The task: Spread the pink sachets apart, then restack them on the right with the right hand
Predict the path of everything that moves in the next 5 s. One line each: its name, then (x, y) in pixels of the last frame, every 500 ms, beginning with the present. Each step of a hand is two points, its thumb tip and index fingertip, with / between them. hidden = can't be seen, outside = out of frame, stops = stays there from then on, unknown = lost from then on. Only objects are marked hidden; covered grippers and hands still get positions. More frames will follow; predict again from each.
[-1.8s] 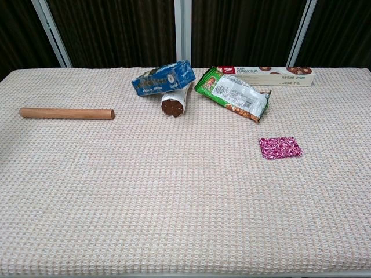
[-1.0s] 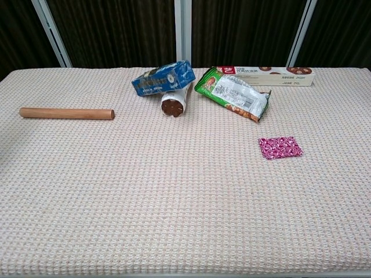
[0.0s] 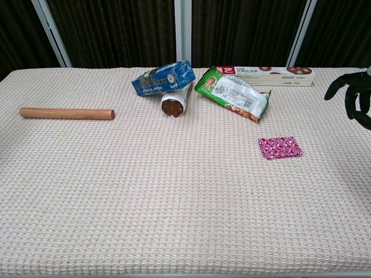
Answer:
pink patterned sachet: (281, 148) (281, 148) (281, 148) (281, 148) (281, 148) (281, 148) (281, 148) (281, 148) (280, 148) (286, 148) (298, 148)
grey and black robot hand: (354, 113)/(326, 98) (336, 120)/(319, 118) (330, 123)/(313, 127) (314, 133)/(295, 134) (299, 143)/(279, 140) (292, 145)/(274, 145) (291, 144)/(274, 144) (296, 143)/(278, 144) (294, 144)/(277, 145) (294, 146)/(277, 146) (305, 146)/(288, 146)

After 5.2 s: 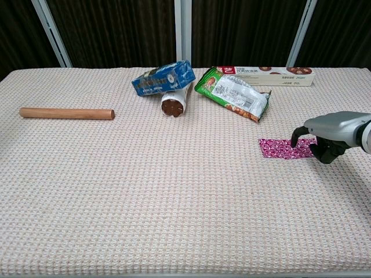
pink patterned sachet: (303, 148) (318, 149) (318, 149) (318, 150) (327, 151) (327, 151) (325, 151) (333, 152) (340, 153) stops
pink patterned sachet: (289, 148) (296, 148) (296, 148) (296, 148) (302, 149) (304, 149) (304, 149) (308, 149) stops
grey and black robot hand: (311, 146)/(293, 147) (326, 147)/(308, 148) (317, 140)/(298, 140) (317, 147)/(300, 148) (331, 147)/(313, 148) (321, 145)/(303, 147) (313, 147)/(296, 148) (325, 147)/(309, 149) (335, 147)/(318, 150) (334, 148)/(316, 151) (328, 151)/(311, 154)

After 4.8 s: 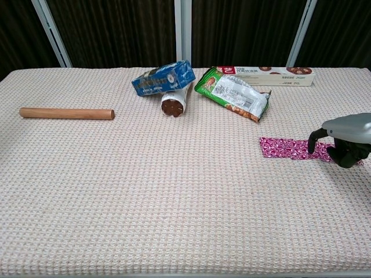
pink patterned sachet: (310, 149) (310, 149) (309, 147) (303, 141) (300, 135) (298, 132) (296, 128) stops
grey and black robot hand: (328, 149)/(311, 152) (328, 152)/(312, 157) (325, 151)/(312, 158) (319, 146)/(307, 153) (315, 139)/(303, 146) (314, 135)/(303, 141) (310, 130)/(300, 136) (307, 123)/(295, 129) (302, 132)/(290, 120) (299, 145)/(285, 121) (296, 153)/(282, 128)

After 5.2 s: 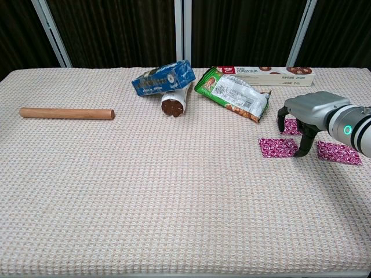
pink patterned sachet: (279, 148) (279, 148) (279, 148) (280, 150) (287, 145) (316, 121) (354, 126) (356, 135) (348, 141) (344, 145) (341, 147)
grey and black robot hand: (295, 156)/(282, 131) (289, 160)/(276, 135) (288, 161)/(276, 137) (288, 161)/(276, 138) (294, 156)/(284, 134) (324, 134)/(317, 110) (363, 141)/(360, 116) (364, 149)/(362, 125) (356, 154)/(352, 131) (351, 158)/(347, 136) (348, 161)/(344, 137)

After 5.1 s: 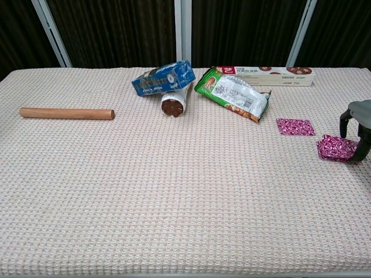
pink patterned sachet: (296, 127) (296, 127) (296, 127) (296, 127) (296, 127) (296, 127) (296, 127) (296, 127) (295, 127) (295, 118) (325, 126)
grey and black robot hand: (348, 161)/(343, 137) (348, 162)/(342, 138) (345, 163)/(338, 138) (335, 142)/(327, 117) (319, 129)/(310, 105) (311, 132)/(301, 109) (306, 136)/(296, 114) (304, 138)/(294, 118) (303, 138)/(294, 118) (304, 129)/(296, 109) (336, 139)/(328, 117)

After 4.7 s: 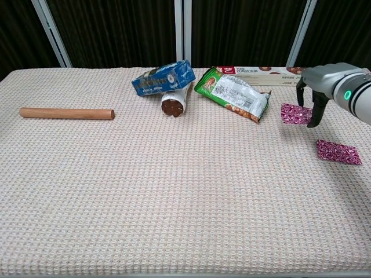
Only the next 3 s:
pink patterned sachet: (299, 115) (343, 134) (343, 145) (341, 147) (340, 150) stops
grey and black robot hand: (308, 126)/(301, 105) (354, 148)/(346, 125) (354, 158)/(346, 135) (353, 160)/(344, 137) (350, 162)/(343, 138) (345, 157)/(337, 132) (348, 104)/(358, 69)

